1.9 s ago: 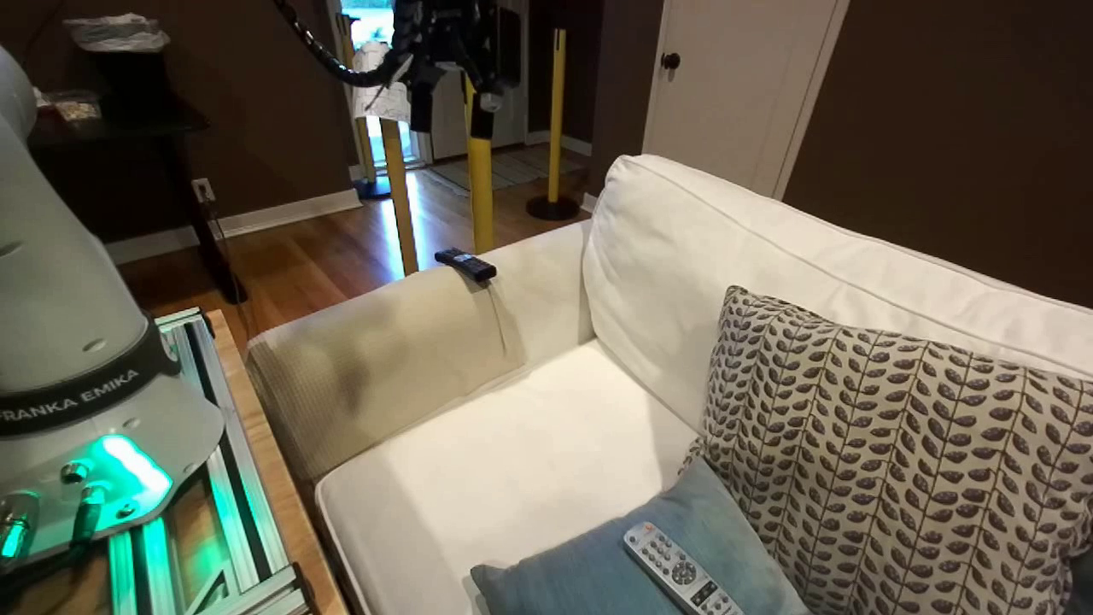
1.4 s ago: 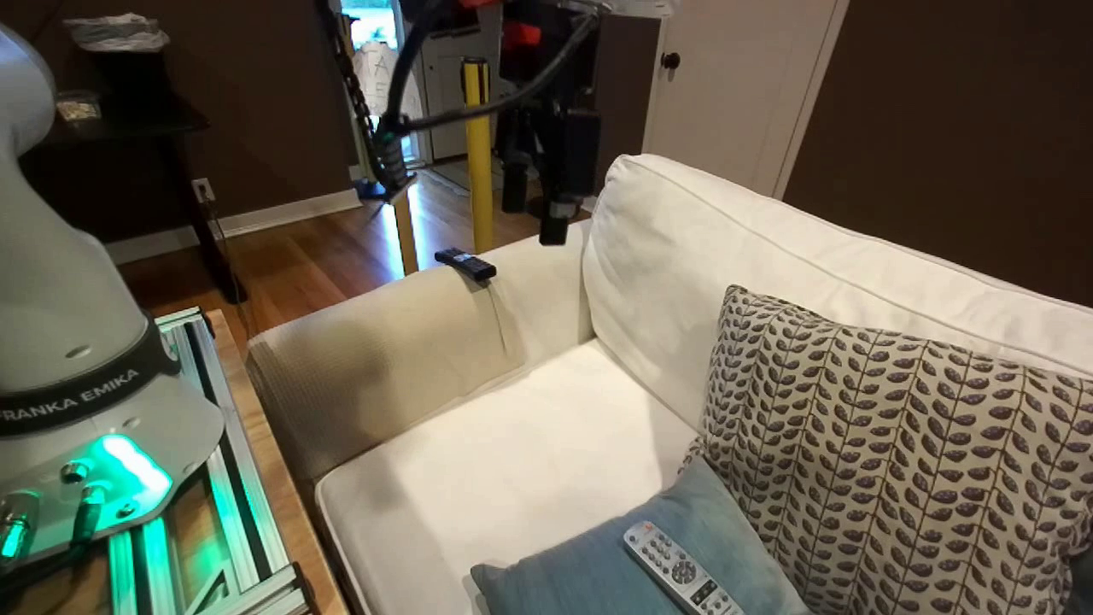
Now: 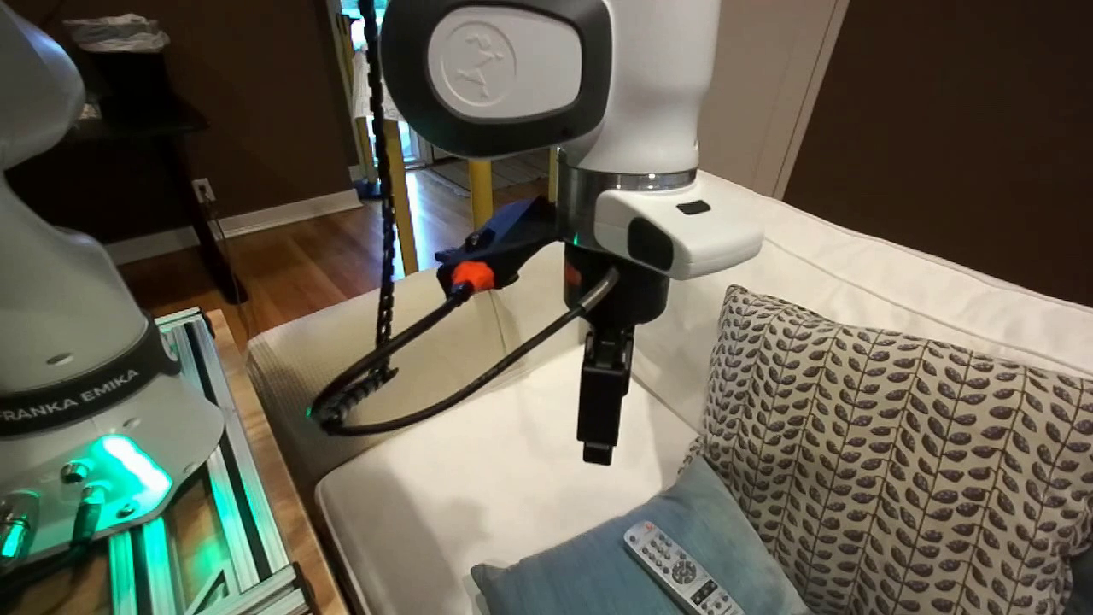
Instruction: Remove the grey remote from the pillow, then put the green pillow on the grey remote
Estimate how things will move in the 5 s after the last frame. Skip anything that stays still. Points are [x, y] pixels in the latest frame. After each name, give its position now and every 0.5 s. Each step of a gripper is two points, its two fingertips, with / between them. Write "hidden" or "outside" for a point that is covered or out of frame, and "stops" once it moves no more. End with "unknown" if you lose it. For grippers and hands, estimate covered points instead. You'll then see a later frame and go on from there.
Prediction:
grey remote: [685, 576] [685, 576] [685, 576] [685, 576] [686, 574] [689, 568] [685, 541] [656, 474] [605, 413] [571, 411] [573, 419]
gripper: [600, 458]/[608, 390] [619, 509]/[628, 435] [660, 579]/[663, 500] outside/[677, 545] outside/[700, 543] [693, 608]/[701, 554] [702, 585]/[707, 549] [669, 495]/[670, 465] [621, 430]/[614, 405] [589, 424]/[576, 404] [591, 431]/[576, 413]

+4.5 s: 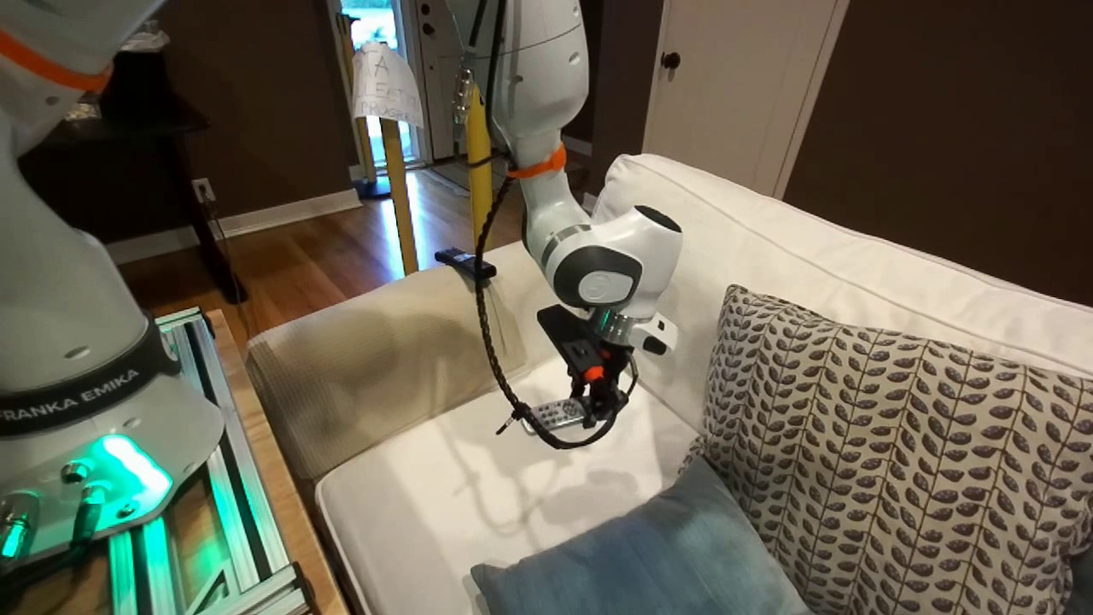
grey remote: [569, 412] [574, 420] [579, 435] [582, 446] stops
gripper: [588, 425]/[575, 405] [591, 431]/[576, 413] [599, 432]/[583, 416] [628, 427]/[598, 397] [646, 449]/[620, 411] [655, 518]/[633, 462] [678, 580]/[653, 509] outside/[653, 545] outside/[669, 575] outside/[681, 606] outside

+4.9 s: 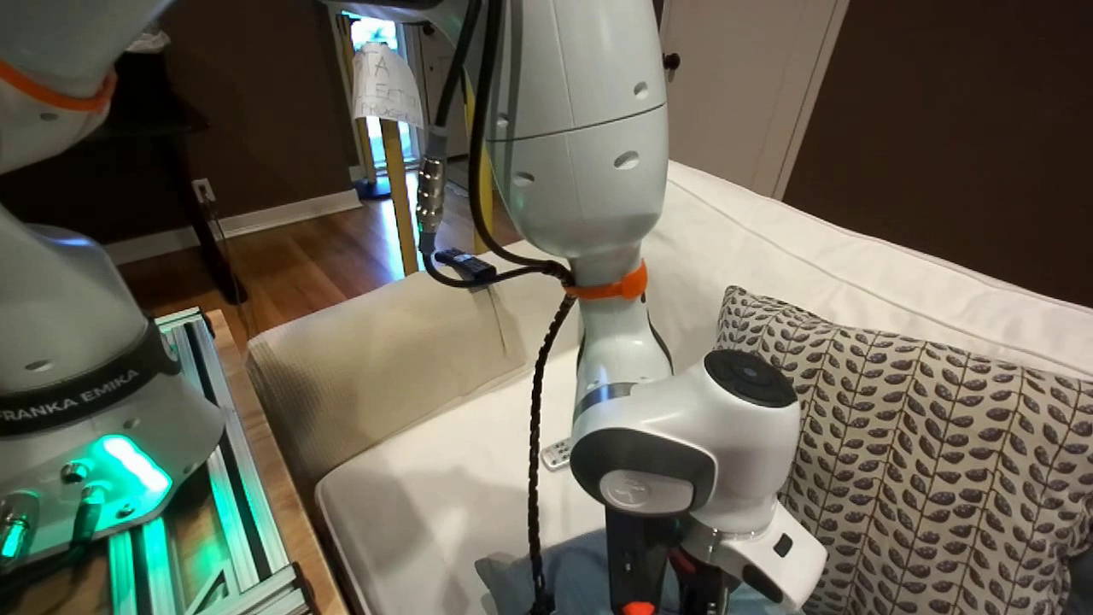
blue-green pillow: [647, 586] [647, 583] [634, 566] [590, 515] [585, 465] [591, 416] [583, 403] [572, 408] [558, 411] [548, 413] [561, 425]
gripper: outside [686, 609]/[685, 606] [669, 541]/[669, 538] [614, 458]/[614, 456] [606, 371]/[606, 369] [593, 342]/[593, 340] [579, 339]/[578, 338] [568, 340]/[567, 339] [561, 341]/[559, 340] [558, 346]/[556, 345] [579, 362]/[578, 361]

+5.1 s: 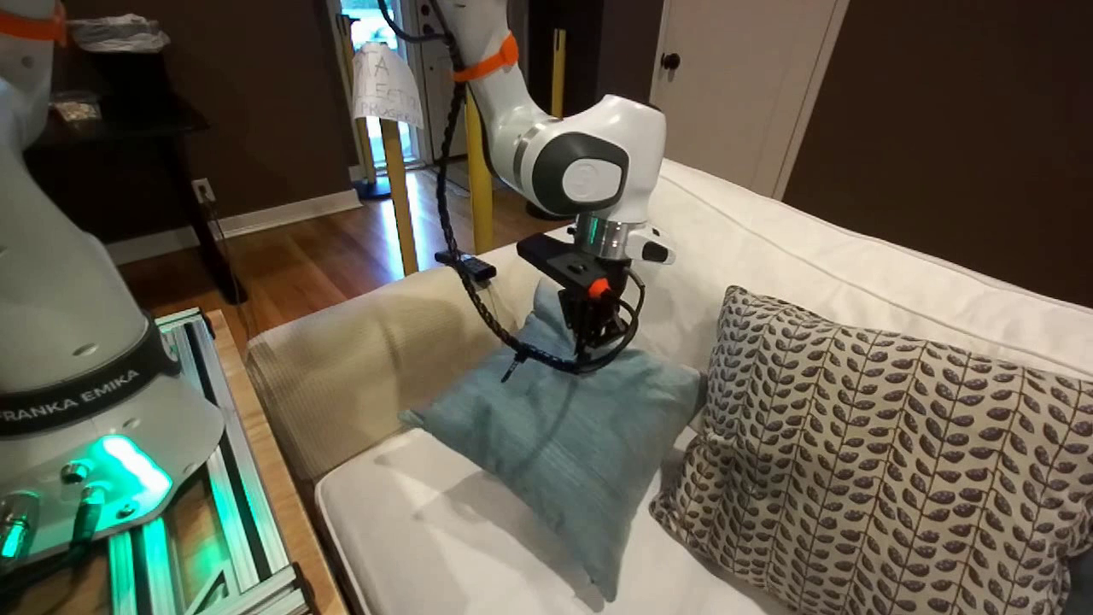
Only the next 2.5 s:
gripper: [583, 361]/[581, 360] [600, 351]/[599, 350] [621, 348]/[602, 330] [621, 341]/[588, 303] [624, 320]/[587, 275] [630, 301]/[592, 253]

